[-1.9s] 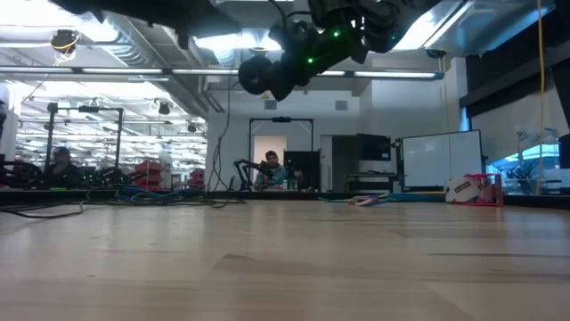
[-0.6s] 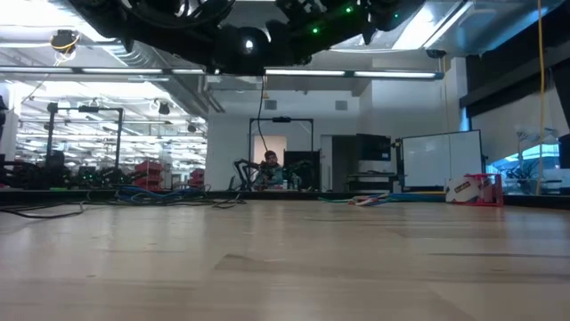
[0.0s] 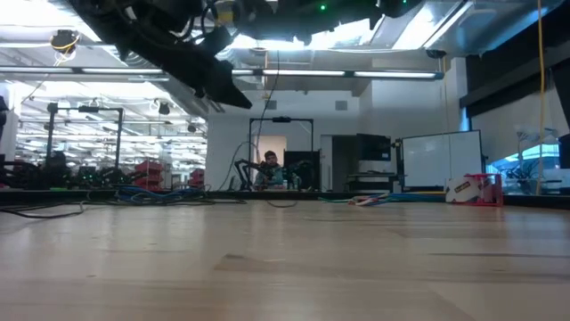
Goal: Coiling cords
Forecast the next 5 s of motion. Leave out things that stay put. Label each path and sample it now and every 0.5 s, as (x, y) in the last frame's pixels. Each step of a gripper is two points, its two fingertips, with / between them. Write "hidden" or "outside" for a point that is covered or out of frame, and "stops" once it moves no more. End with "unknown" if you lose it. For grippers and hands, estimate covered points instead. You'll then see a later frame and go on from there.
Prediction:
black cord spool: (252, 18) (252, 21) (253, 25) (251, 29) (254, 47) (256, 55) (256, 53) (254, 46) (251, 29) (249, 14) (250, 10)
thin black cord: (233, 171) (231, 172) (229, 173) (205, 172) (198, 168) (199, 168) (203, 171) (206, 171) stops
robot's left gripper: (250, 108)/(250, 108) (259, 93)/(262, 92) (271, 100)/(273, 101) (238, 96)/(238, 97) (213, 42)/(214, 41) (239, 25)/(239, 25) (272, 45)/(272, 45) (269, 82)/(269, 82) (271, 81)/(271, 81) (262, 108)/(262, 108) (252, 116)/(252, 116)
robot's right gripper: (253, 36)/(253, 37) (254, 42)/(255, 42) (254, 43)/(254, 43) (253, 49)/(254, 49) (259, 70)/(259, 70) (260, 78)/(260, 77) (258, 76)/(259, 76) (248, 55)/(249, 55) (247, 44)/(248, 44) (241, 30)/(241, 31) (247, 19)/(247, 20)

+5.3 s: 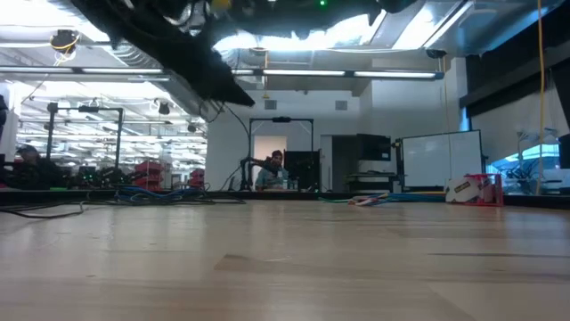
black cord spool: (250, 12) (250, 13) (250, 15) (250, 15) (250, 15) (250, 15) (250, 15) (250, 15) (250, 23) (250, 21) (249, 28)
thin black cord: (208, 169) (199, 168) (197, 174) (213, 174) (224, 173) (225, 172) (226, 172) (226, 174) (215, 174) (200, 173) (222, 172)
robot's left gripper: (250, 102)/(253, 105) (220, 77)/(222, 78) (229, 102)/(228, 107) (228, 85)/(229, 88) (227, 86)/(228, 89) (262, 51)/(267, 47) (276, 66)/(281, 62) (279, 63)/(279, 62) (252, 100)/(252, 100) (215, 66)/(215, 66) outside
robot's right gripper: (250, 30)/(250, 30) (251, 32)/(251, 33) (251, 34)/(251, 34) (251, 34)/(251, 34) (251, 34)/(251, 35) (251, 35)/(251, 35) (251, 34)/(251, 34) (251, 34)/(251, 35) (252, 41)/(252, 41) stops

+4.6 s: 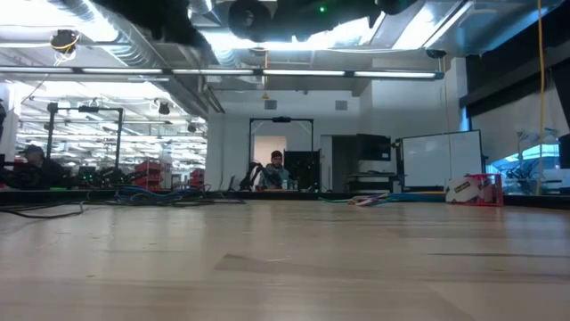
black cord spool: (249, 19) (248, 30) (249, 29) (249, 29) (249, 29) (249, 29) (249, 30) (249, 32) (249, 32) (251, 37) (254, 45)
thin black cord: (196, 172) (229, 172) (232, 172) (232, 172) (232, 172) (230, 172) (218, 173) (207, 174) (194, 169) (193, 166) (203, 170)
robot's left gripper: (210, 51)/(210, 51) outside (228, 43)/(229, 41) (272, 83)/(275, 77) (298, 84)/(301, 78) (300, 80)/(301, 78) (277, 126)/(277, 126) (229, 86)/(229, 86) (209, 8)/(209, 8) outside (274, 10)/(274, 10)
robot's right gripper: (251, 36)/(251, 36) (251, 47)/(251, 47) (252, 47)/(252, 47) (252, 46)/(252, 46) (252, 46)/(252, 46) (252, 46)/(252, 46) (253, 53)/(254, 53) (251, 48)/(251, 48) (250, 46)/(250, 46) (254, 56)/(254, 56) (257, 61)/(257, 61)

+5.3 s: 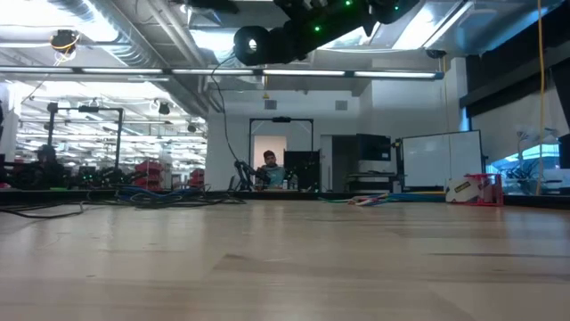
black cord spool: (254, 45) (254, 45) (254, 45) (254, 45) (254, 45) (254, 45) (254, 44) (252, 34) (251, 25) (237, 0) hidden
thin black cord: (206, 169) (206, 169) (206, 169) (206, 169) (205, 169) (206, 167) (208, 164) (215, 166) (222, 169) (207, 162) (203, 158)
robot's left gripper: (239, 10)/(240, 10) (199, 70)/(204, 75) (203, 81)/(208, 80) (222, 100)/(226, 98) (227, 94)/(227, 94) (219, 20)/(219, 20) (264, 10)/(265, 10) (278, 58)/(278, 58) (279, 51)/(280, 51) (255, 32)/(255, 32) (249, 39)/(249, 39)
robot's right gripper: (258, 62)/(258, 62) (258, 62)/(258, 62) (258, 61)/(258, 61) (258, 61)/(258, 61) (258, 61)/(258, 61) (258, 62)/(258, 62) (258, 62)/(258, 62) (255, 58)/(255, 58) (248, 37)/(249, 37) (244, 4)/(244, 4) outside

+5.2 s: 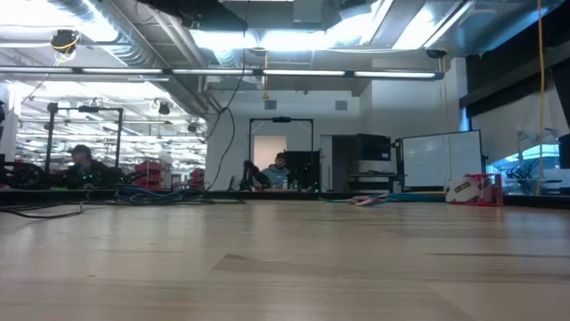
black cord spool: hidden hidden (248, 17) (246, 13) (244, 9) (245, 7) (253, 14) (242, 22) (229, 7) (226, 1) (225, 1)
thin black cord: (202, 157) (196, 158) (190, 150) (194, 153) (197, 156) (203, 158) (211, 159) (211, 158) (208, 153) stops
robot's left gripper: (249, 41)/(249, 41) (224, 47)/(224, 47) (206, 2)/(206, 2) (227, 25)/(227, 25) (252, 58)/(252, 58) (246, 72)/(246, 72) (224, 19)/(224, 19) outside (212, 0)/outside outside outside
robot's right gripper: outside outside (257, 39)/(257, 39) (246, 72)/(247, 72) (239, 62)/(239, 62) (246, 25)/(246, 25) (262, 34)/(262, 34) (246, 50)/(246, 50) (234, 28)/(234, 28) (226, 16)/(226, 16) (224, 13)/(224, 13)

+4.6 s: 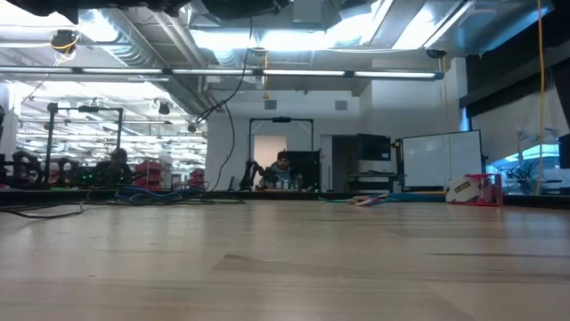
robot's right gripper: (225, 15)/(225, 15) (224, 13)/(224, 13) (228, 16)/(229, 19) (274, 26)/(276, 27) (310, 72)/(312, 73) (277, 56)/(281, 60) (257, 38)/(261, 47) (247, 46)/(250, 49) (257, 59)/(258, 59) (242, 59)/(243, 60) (274, 15)/(277, 20)

